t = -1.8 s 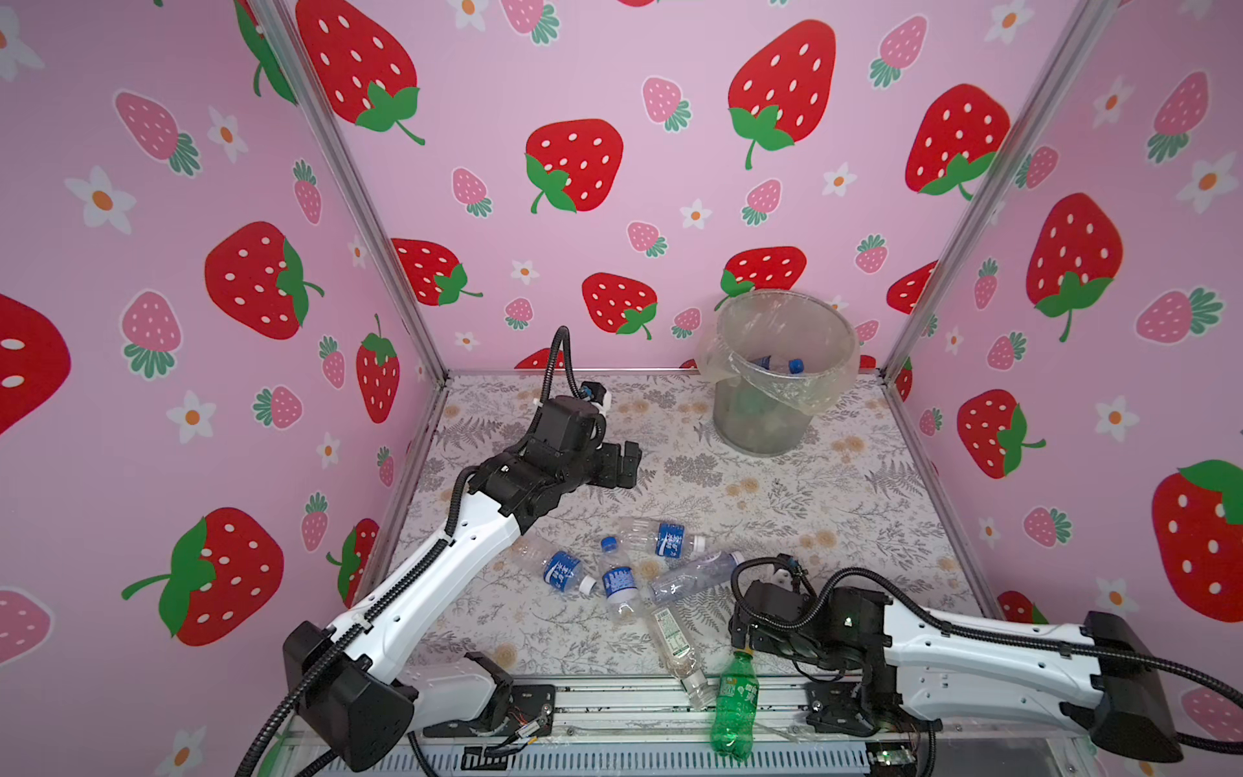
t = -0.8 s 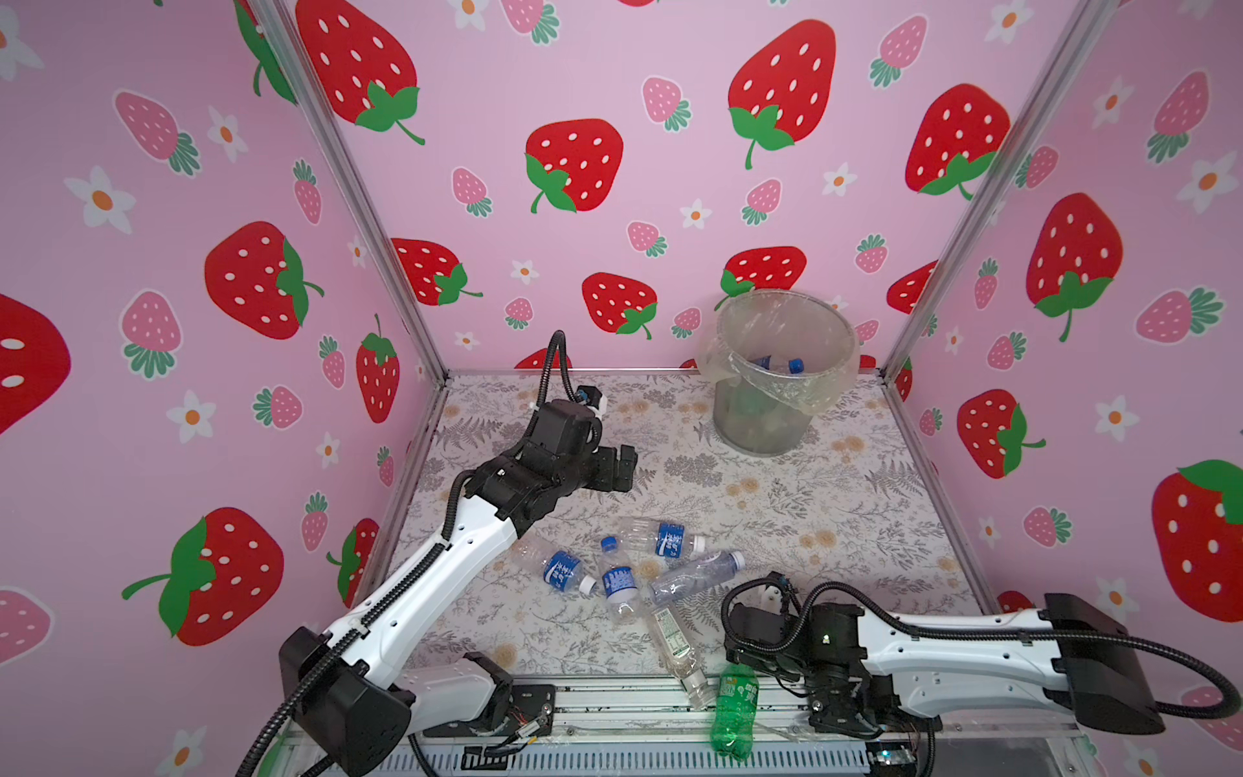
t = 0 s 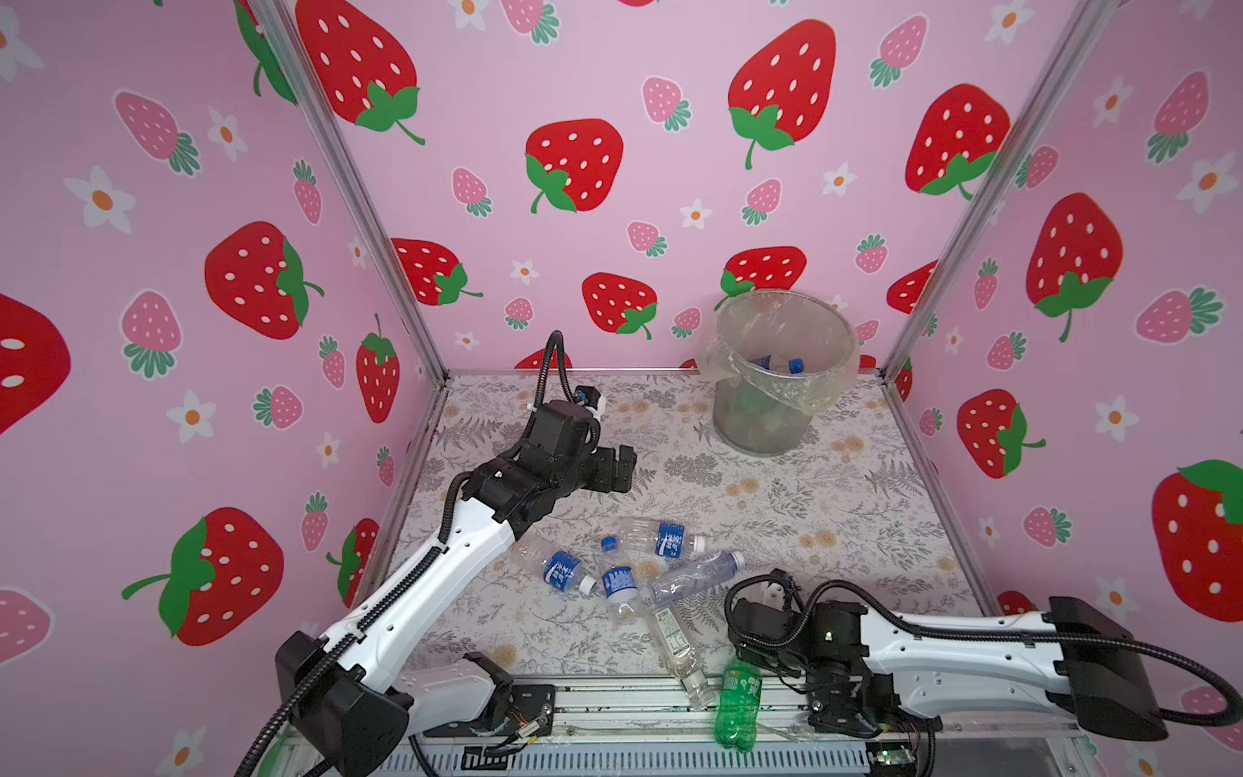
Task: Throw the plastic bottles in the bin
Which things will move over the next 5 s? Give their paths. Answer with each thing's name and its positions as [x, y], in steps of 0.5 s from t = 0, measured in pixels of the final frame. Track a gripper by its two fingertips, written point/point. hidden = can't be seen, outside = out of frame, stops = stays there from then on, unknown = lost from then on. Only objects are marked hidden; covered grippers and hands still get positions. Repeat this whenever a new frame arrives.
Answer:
green plastic bottle: [740, 697] [789, 575] [828, 459] [842, 382] [800, 333] [768, 341] stops
robot's left gripper: [585, 451]/[635, 459] [581, 450]/[631, 457] [576, 450]/[627, 456] [570, 448]/[621, 453] [566, 449]/[616, 452] [566, 457]/[616, 455] [536, 476]/[586, 459] [527, 496]/[575, 473] [519, 530]/[561, 499] [520, 552]/[558, 518] [527, 568]/[562, 537]
robot's right gripper: [737, 639]/[754, 646] [803, 522]/[820, 532] [856, 404]/[875, 413] [876, 332]/[896, 341] [834, 227]/[883, 251] [847, 330]/[896, 350] [826, 430]/[873, 447] [815, 474]/[861, 490] [811, 485]/[857, 501] [809, 494]/[854, 509] [808, 496]/[853, 511]

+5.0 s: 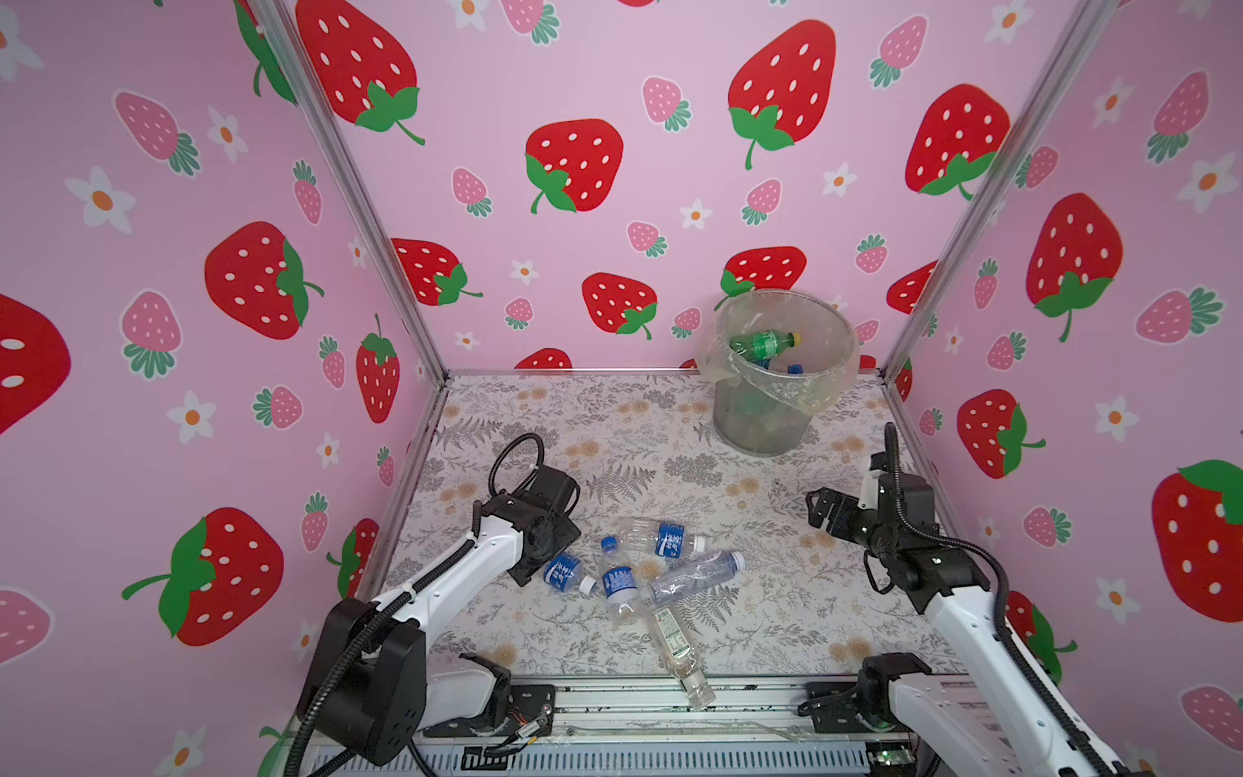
blue-label bottle with white cap: [555, 567] [553, 570] [554, 555] [569, 477] [645, 399] [724, 360] hidden hidden hidden hidden hidden
robot's left gripper: [527, 568]/[562, 537] [530, 578]/[558, 553] [533, 565]/[558, 545] [548, 470]/[573, 455] [623, 376]/[650, 369] [723, 328]/[748, 328] [726, 334]/[750, 336] [738, 299]/[783, 300] [702, 266]/[754, 268] [658, 358]/[709, 364] [601, 410]/[653, 414]
robot's right gripper: [808, 496]/[854, 511] [807, 497]/[853, 512] [807, 498]/[853, 513] [804, 510]/[849, 526] [807, 512]/[852, 530] [808, 516]/[853, 535] [809, 514]/[855, 533] [809, 511]/[854, 530] [810, 509]/[855, 528] [808, 512]/[852, 530] [789, 520]/[833, 537]

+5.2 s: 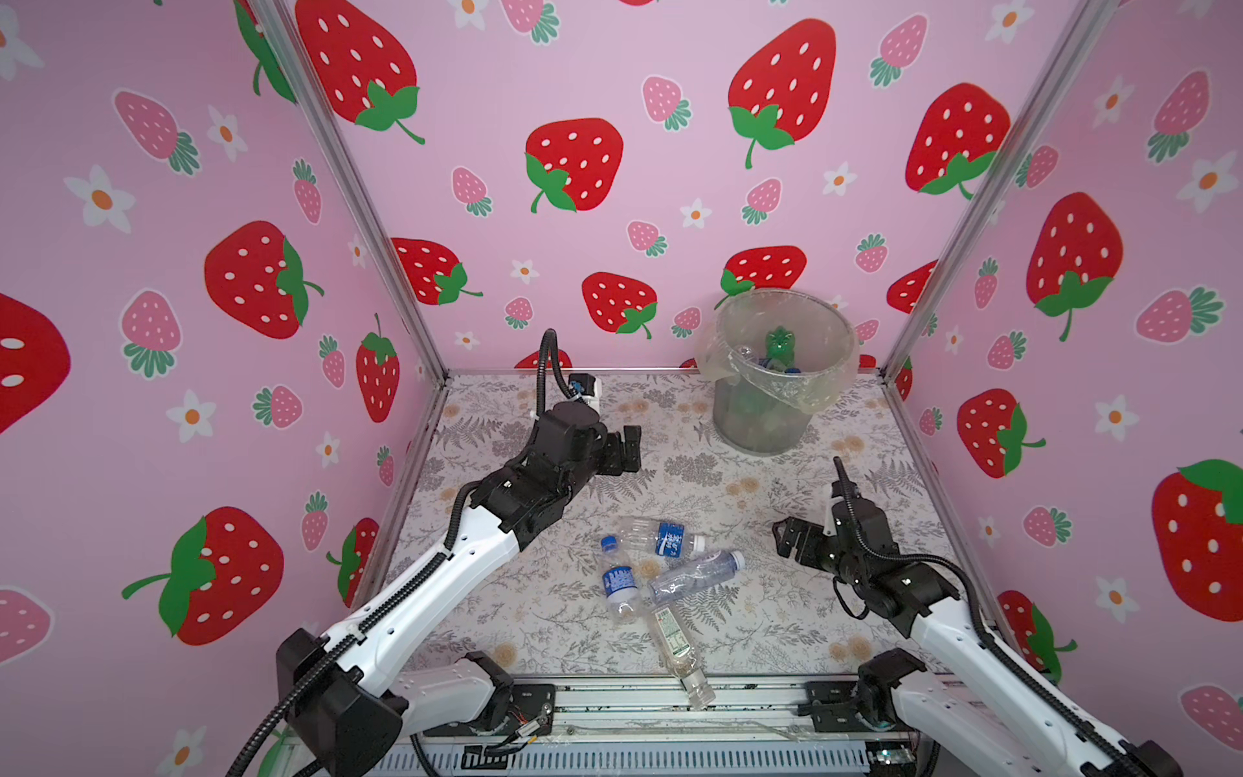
clear bottle with white label: [678, 651] [678, 651] [678, 651] [678, 651] [681, 648] [686, 644] [714, 587] [750, 511] [787, 443] [827, 405] [829, 297]
robot's left gripper: [587, 429]/[639, 431] [547, 488]/[599, 483] [522, 506]/[574, 495] [525, 509]/[576, 497] [526, 511]/[577, 500] [526, 512]/[577, 501] [530, 513]/[580, 502] [534, 515]/[584, 504] [536, 517]/[586, 506] [538, 518]/[588, 508] [543, 509]/[592, 499]
robot's right gripper: [774, 528]/[818, 541] [720, 573]/[766, 563] [671, 625]/[714, 595] [660, 645]/[701, 614] [658, 650]/[690, 624] [661, 646]/[686, 627] [687, 609]/[713, 596] [732, 504]/[760, 500] [774, 428]/[804, 429] [813, 393]/[844, 397] [825, 259]/[869, 269]

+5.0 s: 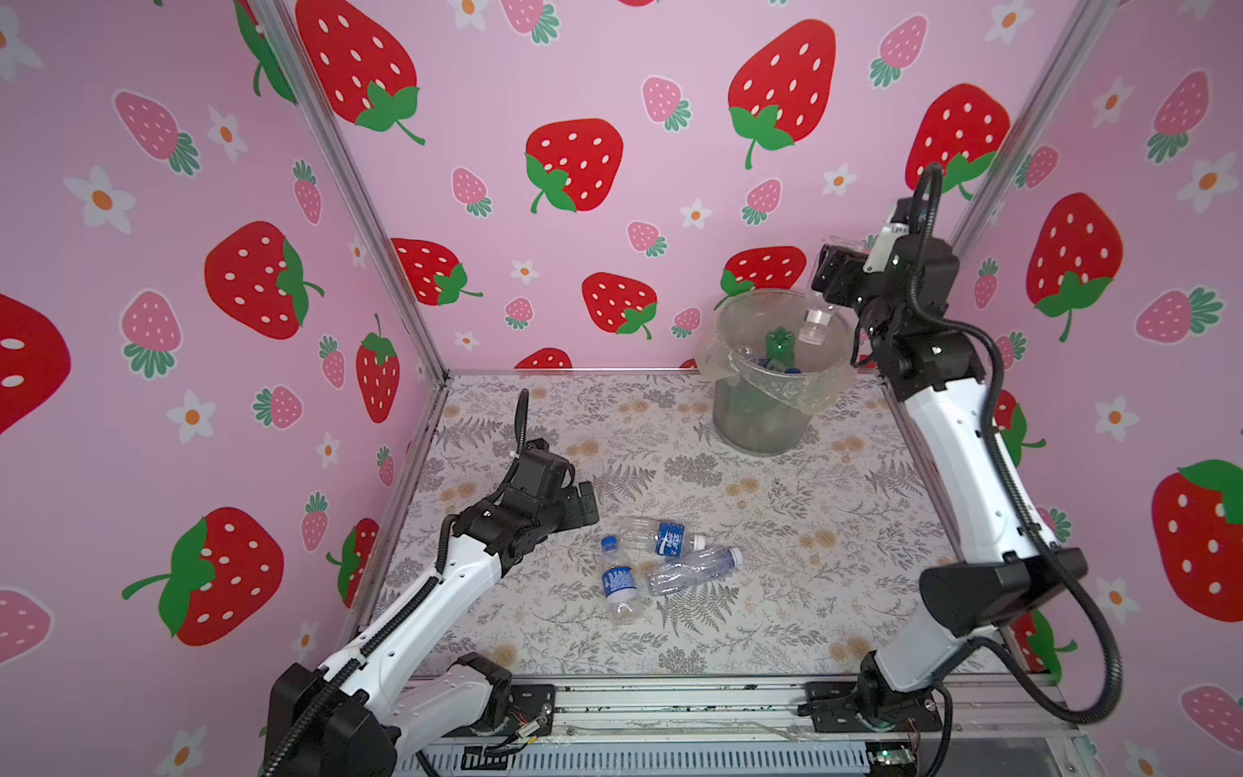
clear bottle with white label: [829, 289] [764, 339] [755, 346] stops
blue-label bottle with blue cap: [618, 579] [618, 579] [618, 579] [618, 579] [618, 579] [618, 579] [615, 579] [604, 578] [592, 557] [598, 517] [614, 471]
robot's left gripper: [543, 508]/[592, 498] [542, 505]/[590, 494] [548, 506]/[596, 493] [561, 538]/[607, 523] [581, 559]/[627, 545] [591, 569]/[635, 559] [592, 580]/[631, 571] [595, 581]/[622, 574] [580, 571]/[606, 565] [580, 511]/[608, 508] [600, 476]/[628, 474]
robot's right gripper: [823, 250]/[870, 261] [806, 348]/[857, 359] [804, 411]/[852, 419] [802, 445]/[849, 453] [802, 457]/[847, 464] [801, 463]/[846, 470] [799, 467]/[844, 474] [800, 468]/[846, 475] [801, 469]/[847, 477] [802, 476]/[848, 484] [804, 491]/[851, 499]

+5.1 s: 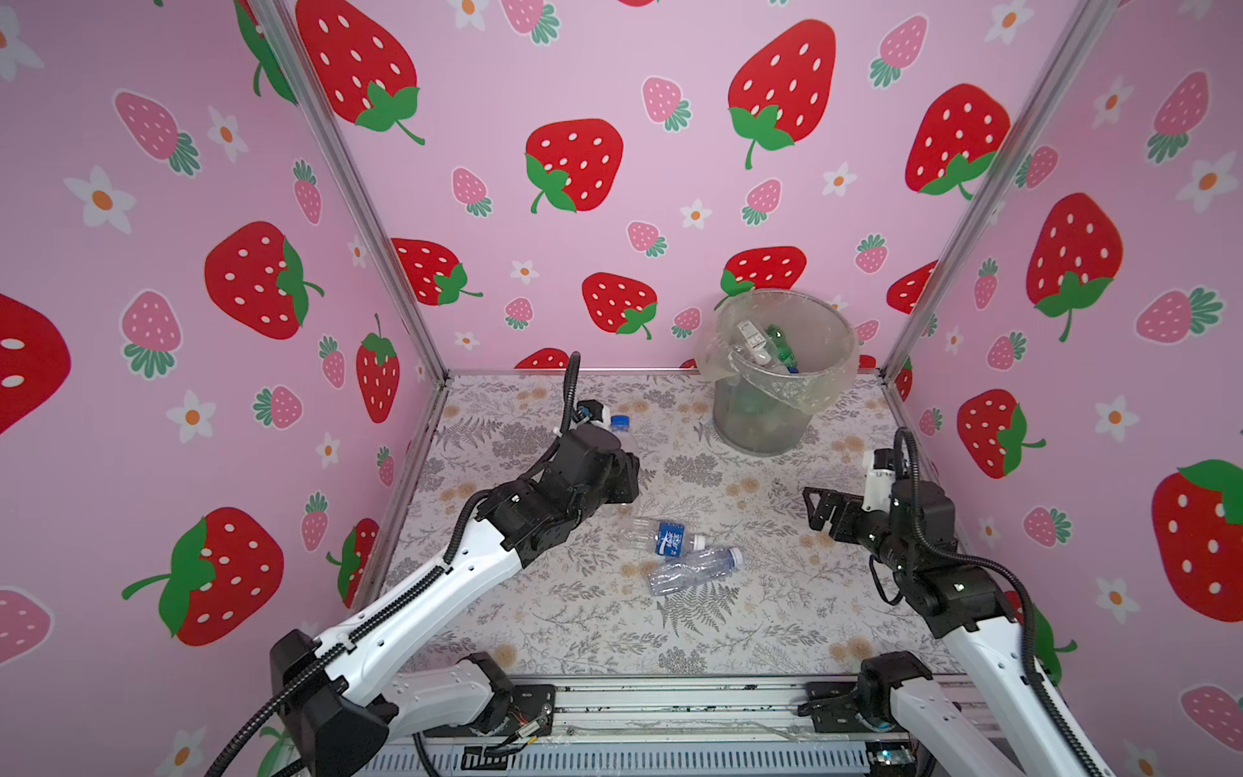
blue-label bottle with blue cap: [618, 462] [649, 412] [689, 359] [718, 322] [734, 305] [775, 355] [783, 365] stops
robot's left gripper: [609, 463]/[637, 462] [644, 409]/[672, 408] [678, 358]/[703, 355] [716, 334]/[739, 331] [725, 308]/[752, 305] [736, 326]/[779, 323] [718, 266]/[771, 269] [660, 375]/[710, 382] [598, 442]/[647, 443] [565, 478]/[616, 477] [549, 496]/[600, 492]
robot's right gripper: [805, 491]/[851, 500] [798, 512]/[842, 524] [793, 509]/[837, 522] [791, 505]/[834, 519] [791, 505]/[834, 517] [799, 504]/[844, 517] [798, 505]/[842, 519] [799, 507]/[840, 524] [786, 518]/[823, 540] [756, 533]/[794, 555] [731, 547]/[771, 566]

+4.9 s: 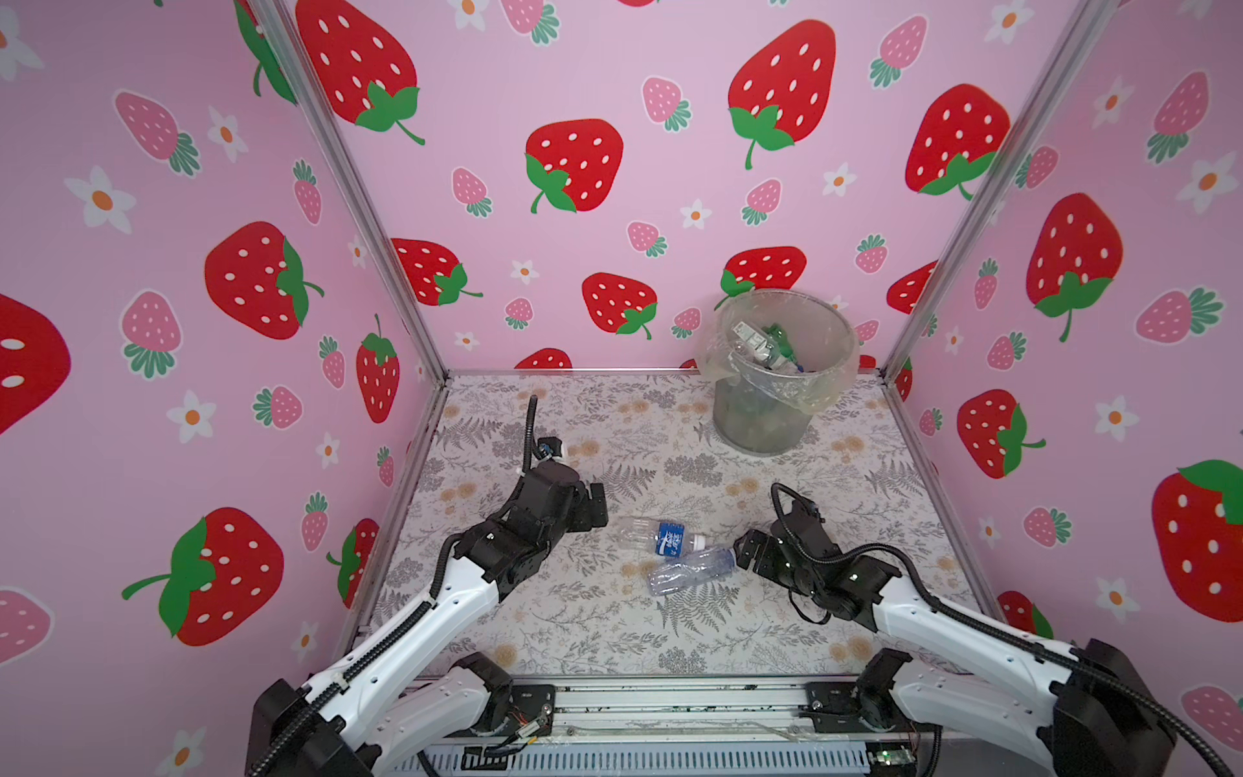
clear unlabeled bottle: [695, 571] [695, 572] [695, 578] [699, 585] [705, 589] [708, 593] [719, 595] [746, 558] [785, 495] [815, 442] [829, 372]
robot's right gripper: [735, 545]/[777, 564] [709, 548]/[749, 564] [697, 551]/[734, 566] [702, 550]/[736, 561] [705, 545]/[742, 555] [703, 564]/[738, 574] [707, 564]/[732, 571] [740, 525]/[766, 532] [798, 441]/[828, 449] [819, 398]/[852, 406] [832, 358]/[866, 368]

